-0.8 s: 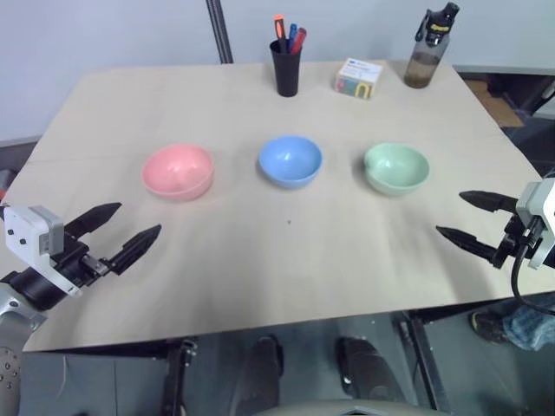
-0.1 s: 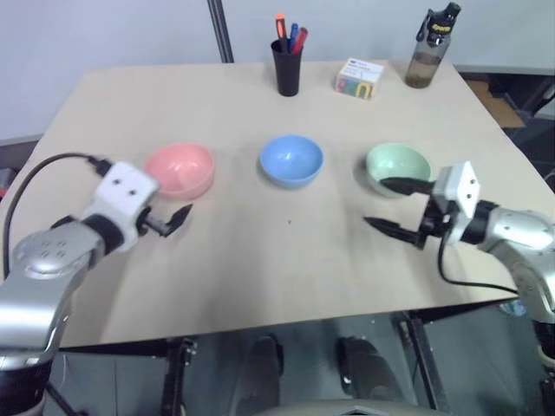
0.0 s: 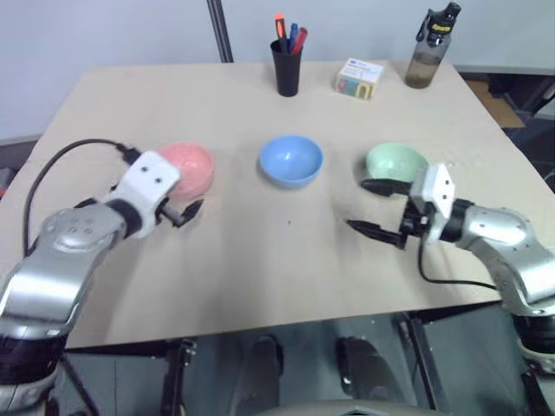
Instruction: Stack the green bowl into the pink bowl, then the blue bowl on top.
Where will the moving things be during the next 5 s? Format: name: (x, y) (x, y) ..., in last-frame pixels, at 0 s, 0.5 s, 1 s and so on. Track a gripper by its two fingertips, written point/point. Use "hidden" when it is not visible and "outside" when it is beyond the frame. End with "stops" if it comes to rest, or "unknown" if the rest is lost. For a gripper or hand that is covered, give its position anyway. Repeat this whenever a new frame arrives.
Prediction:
pink bowl: (178, 172) (178, 172) (242, 199) (286, 217) (290, 221) (290, 223) (290, 223) (290, 223) (290, 223) (286, 224) (286, 224)
green bowl: (397, 168) (397, 168) (397, 168) (397, 168) (397, 168) (386, 156) (327, 173) (293, 218) (288, 220) stops
blue bowl: (290, 160) (290, 160) (290, 160) (290, 160) (290, 160) (290, 160) (290, 160) (290, 160) (290, 160) (287, 156) (286, 183)
left gripper: (169, 180)/(204, 199) (183, 169)/(206, 185) (246, 213)/(257, 224) (287, 222)/(294, 248) (259, 195)/(276, 235) (235, 190)/(260, 228) (218, 192)/(244, 228) (198, 200)/(224, 236) (151, 200)/(189, 222) (143, 207)/(183, 230) (156, 199)/(193, 223)
right gripper: (359, 183)/(345, 221) (330, 186)/(318, 227) (350, 191)/(335, 229) (366, 189)/(347, 225) (377, 178)/(358, 202) (371, 170)/(358, 183) (320, 194)/(311, 205) (286, 196)/(283, 242) (311, 143)/(310, 182) (301, 175)/(301, 182) (303, 192)/(308, 206)

